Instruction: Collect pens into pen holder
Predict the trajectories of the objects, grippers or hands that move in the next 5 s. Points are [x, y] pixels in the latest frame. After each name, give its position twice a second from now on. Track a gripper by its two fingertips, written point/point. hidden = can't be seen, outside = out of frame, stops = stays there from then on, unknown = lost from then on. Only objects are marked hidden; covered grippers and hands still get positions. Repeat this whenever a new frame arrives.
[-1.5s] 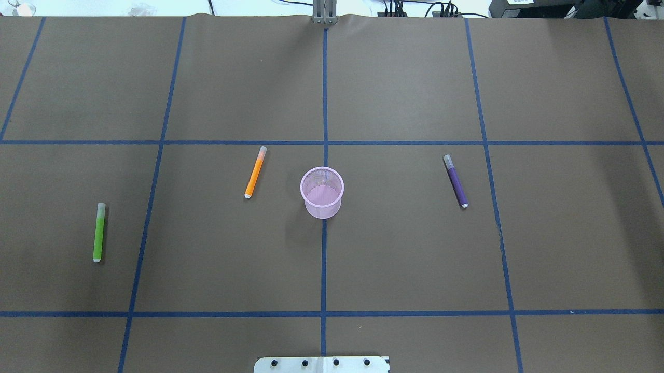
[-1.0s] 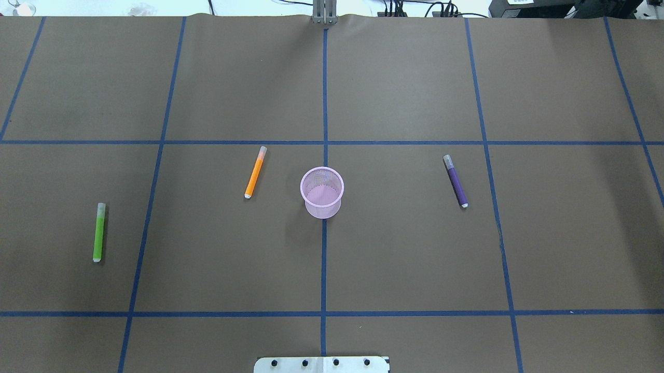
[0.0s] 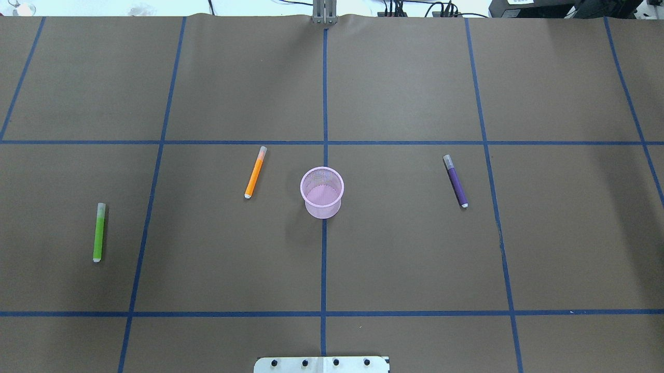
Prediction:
robot's left gripper: outside outside outside [21, 201]/[65, 197] [63, 225]/[107, 218] [82, 221]/[124, 216] [79, 222]/[120, 219] [77, 223]/[117, 221] [78, 224]/[115, 223] [82, 225]/[113, 224] [88, 227]/[111, 226]

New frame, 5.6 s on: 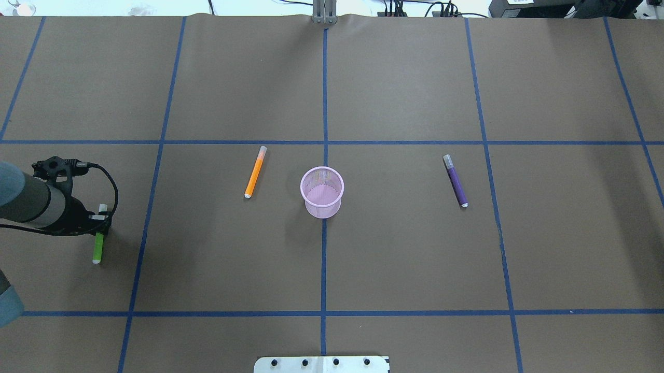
green pen: [100, 234] [95, 211] [103, 156] [136, 108] [176, 99] [216, 91] [224, 91] [226, 93] stops
robot's left gripper: [100, 232]/[107, 231] [95, 212]/[103, 211] [97, 155]/[105, 153] [140, 96]/[147, 93] [188, 86]/[195, 83] [217, 90]/[224, 86] [223, 90]/[230, 86] [224, 92]/[231, 89] stops

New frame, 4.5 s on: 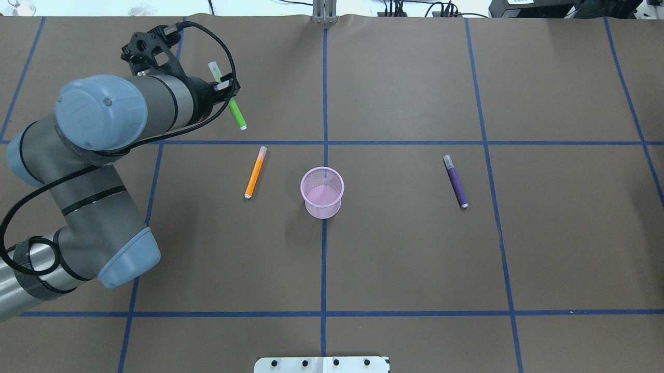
green pen: [228, 96] [228, 97] [228, 97] [233, 99] [249, 105] [265, 112] [281, 119] [296, 130] [312, 142] [323, 149] hidden
robot's left gripper: [225, 95]/[232, 91] [225, 95]/[232, 92] [225, 96]/[232, 92] [226, 98]/[233, 94] [231, 103]/[238, 99] [254, 100]/[262, 97] [278, 117]/[286, 114] [310, 140]/[319, 139] [322, 146]/[330, 146] [320, 149]/[328, 149] [318, 153]/[326, 153]

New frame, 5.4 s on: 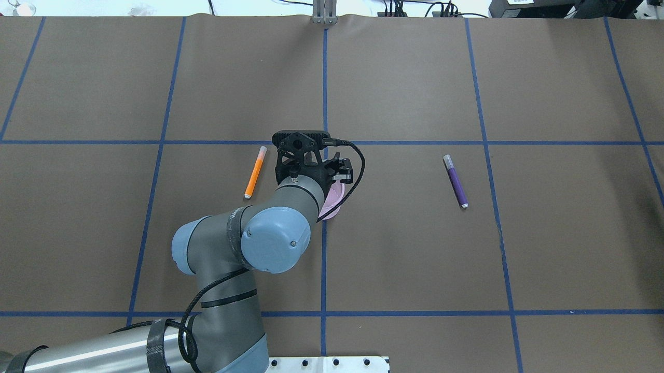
yellow pen: hidden hidden hidden [593, 90] [514, 94] [466, 109] [440, 119] [417, 127] [395, 136] [380, 141] [379, 140]
robot's left gripper: [314, 155]/[337, 156] [304, 144]/[348, 146] [263, 113]/[305, 113] [242, 117]/[282, 118] [239, 133]/[276, 134] [234, 142]/[270, 146] [242, 151]/[274, 156] [245, 156]/[273, 160] [249, 160]/[273, 164] [250, 163]/[270, 166] [255, 164]/[269, 166]
robot's right gripper: outside outside [643, 96]/[649, 95] [586, 78]/[592, 78] [507, 81]/[514, 80] [457, 97]/[463, 96] [423, 110]/[430, 109] [406, 116]/[412, 114] [387, 124]/[393, 122] [372, 129]/[379, 127] [371, 129]/[377, 127]

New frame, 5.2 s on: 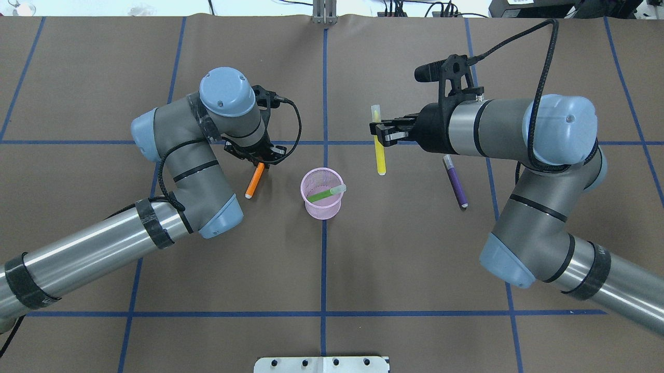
orange pen: [257, 173] [253, 157] [244, 135] [231, 110] [227, 102] [226, 102] [227, 99] [231, 96] [237, 78] [249, 103] [265, 115]
yellow pen: [379, 140] [369, 137] [352, 139] [324, 148] [312, 161] [314, 177] [316, 185] stops
robot's left gripper: [258, 163]/[269, 165] [261, 159]/[267, 160] [243, 121]/[250, 121] [232, 100]/[239, 100] [227, 92]/[234, 91] [226, 91]/[233, 91] [226, 91]/[233, 90] [232, 85]/[239, 84] [237, 59]/[244, 59] [244, 89]/[252, 89] [269, 106]/[276, 106]
robot's right gripper: [371, 129]/[377, 127] [367, 126]/[373, 124] [345, 125]/[352, 123] [315, 137]/[322, 134] [303, 150]/[310, 148] [305, 158]/[313, 156] [294, 162]/[325, 153] [310, 152]/[351, 143] [363, 144]/[405, 141] [404, 129]/[447, 131] [427, 133]/[468, 137]

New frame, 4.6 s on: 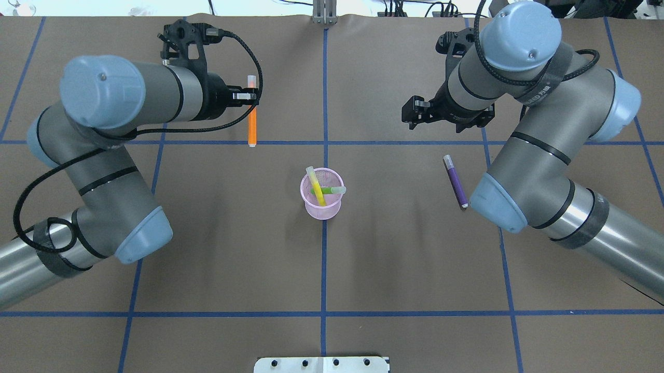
orange pen: [252, 111] [269, 117] [286, 122] [299, 129] [305, 136] [307, 139] [307, 139] [307, 139] [308, 139] stops
purple pen: [455, 181] [455, 181] [455, 181] [455, 181] [455, 181] [455, 181] [455, 181] [455, 181] [456, 179] [457, 177] [461, 166]
robot's left gripper: [250, 97]/[257, 97] [273, 106]/[280, 106] [288, 109]/[295, 109] [296, 112]/[303, 112] [304, 124]/[310, 124] [304, 125]/[311, 125] [304, 124]/[311, 124] [304, 124]/[311, 124] [304, 124]/[311, 124] [304, 124]/[311, 124] [310, 123]/[316, 123]
robot's right gripper: [411, 127]/[453, 130] [431, 135]/[472, 139] [440, 149]/[478, 147] [439, 161]/[473, 155] [439, 167]/[470, 161] [441, 172]/[467, 168] [442, 175]/[464, 171] [443, 177]/[461, 174] [445, 177]/[459, 175] [448, 176]/[455, 175] [454, 158]/[461, 157]

